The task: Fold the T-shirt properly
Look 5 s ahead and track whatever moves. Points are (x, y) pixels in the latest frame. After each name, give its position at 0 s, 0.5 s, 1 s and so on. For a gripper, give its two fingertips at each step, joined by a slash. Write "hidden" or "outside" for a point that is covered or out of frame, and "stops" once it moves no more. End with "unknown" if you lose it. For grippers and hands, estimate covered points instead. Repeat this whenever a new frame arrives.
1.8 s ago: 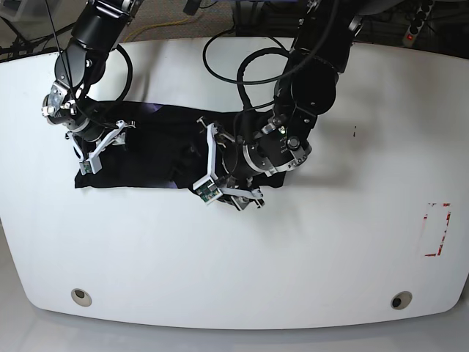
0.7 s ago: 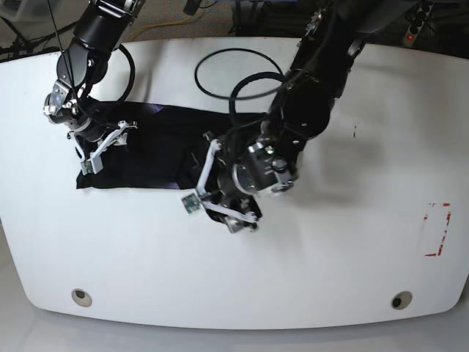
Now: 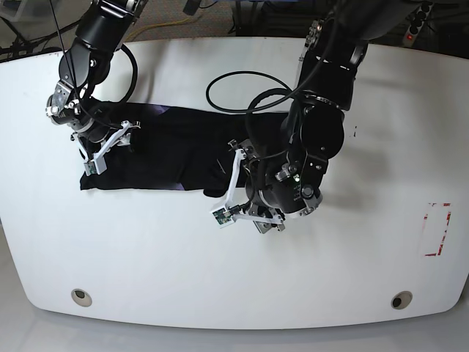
robot's left gripper: (243, 210)/(223, 177) (244, 192)/(222, 169) (221, 180)/(204, 153) (200, 205)/(186, 163) (242, 176)/(234, 148) (211, 160)/(206, 134) (175, 185)/(168, 157) (243, 199)/(229, 176) (235, 193)/(222, 172) (216, 224)/(203, 200) (288, 180)/(270, 162)
robot's right gripper: (136, 148)/(115, 150) (136, 149)/(115, 150) (136, 149)/(115, 150) (136, 149)/(116, 150) (136, 149)/(116, 150) (136, 149)/(116, 150) (137, 149)/(116, 150) (137, 149)/(116, 150) (137, 149)/(116, 150) (138, 149)/(117, 150) (133, 160)/(112, 162)

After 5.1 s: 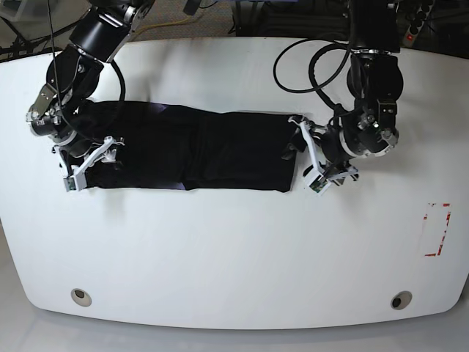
black T-shirt with sun print: (188, 149) (188, 149) (191, 148) (194, 148) (200, 151) (207, 157) (222, 160) (234, 157) (237, 152) stops
robot's left gripper: (298, 178)/(279, 161) (286, 172)/(281, 169) (285, 164)/(282, 163) (293, 163)/(290, 162) (290, 163)/(288, 161) (278, 161)/(276, 159) (278, 161)/(276, 159) (278, 161)/(276, 160) (279, 162)/(277, 161) (303, 192)/(301, 191) (376, 173)/(374, 172)
robot's right gripper: (124, 167)/(100, 168) (78, 179)/(52, 170) (88, 156)/(69, 144) (127, 156)/(109, 147) (107, 157)/(105, 157) (125, 178)/(122, 179) (203, 179)/(201, 181) (237, 175)/(222, 179) (258, 168)/(230, 181) (242, 162)/(214, 178) (266, 113)/(241, 140)

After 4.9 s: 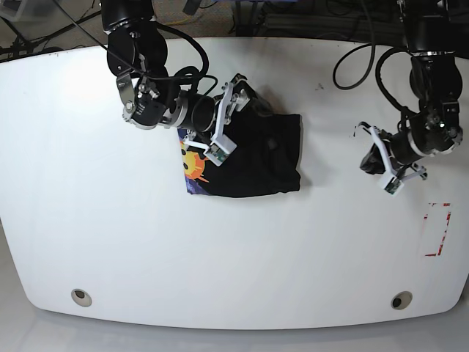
black T-shirt with sun print: (240, 153) (239, 154) (239, 154) (246, 156) (254, 157) (259, 157) (260, 158) (261, 158) (273, 155) (280, 151) (291, 149)
robot's left gripper: (361, 174)/(359, 173) (387, 168)/(384, 166) (382, 161)/(379, 160) (377, 154)/(375, 153) (369, 156)/(367, 155) (324, 165)/(322, 163) (254, 151)/(252, 149) (283, 150)/(281, 148) (327, 189)/(325, 187) (360, 217)/(358, 215) (303, 173)/(300, 170)
robot's right gripper: (267, 119)/(242, 143) (273, 104)/(253, 137) (261, 124)/(260, 126) (286, 154)/(285, 156) (311, 145)/(295, 167) (243, 191)/(215, 207) (218, 194)/(204, 200) (220, 180)/(207, 187) (223, 158)/(211, 167) (234, 169)/(220, 180) (227, 139)/(214, 149)

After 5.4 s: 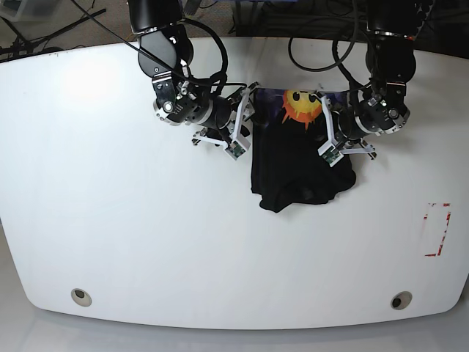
black T-shirt with sun print: (302, 148) (313, 146) (318, 145) (354, 150) (428, 132) (466, 115) stops
robot's left gripper: (316, 146)/(314, 144) (336, 170)/(333, 167) (313, 177)/(288, 167) (335, 161)/(312, 155) (455, 145)/(434, 141) outside/(465, 144) (417, 180)/(394, 171) (366, 108)/(340, 102) (340, 12)/(314, 7) outside outside
robot's right gripper: (260, 123)/(248, 133) (237, 139)/(223, 149) (205, 147)/(191, 156) (205, 147)/(190, 156) (204, 148)/(190, 157) (207, 146)/(192, 155) (181, 165)/(165, 173) (148, 103)/(132, 107) (152, 21)/(137, 24) outside outside

